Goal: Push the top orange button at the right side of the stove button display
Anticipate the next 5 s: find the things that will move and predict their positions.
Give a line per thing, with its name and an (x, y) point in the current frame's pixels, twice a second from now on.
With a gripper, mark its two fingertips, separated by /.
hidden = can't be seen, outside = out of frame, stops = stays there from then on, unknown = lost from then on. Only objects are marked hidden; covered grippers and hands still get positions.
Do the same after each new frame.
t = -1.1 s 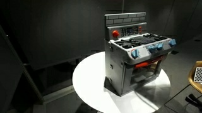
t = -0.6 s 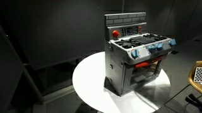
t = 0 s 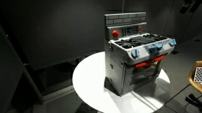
black robot gripper: (182, 13)/(192, 12) (166, 18)/(177, 16) (151, 22)/(162, 19) (145, 26)/(156, 23) (142, 27)/(153, 24) (141, 27)/(152, 24) (145, 27)/(155, 24) (153, 25)/(164, 22) (163, 23)/(174, 19) (176, 18)/(187, 15) (186, 15)/(196, 12)

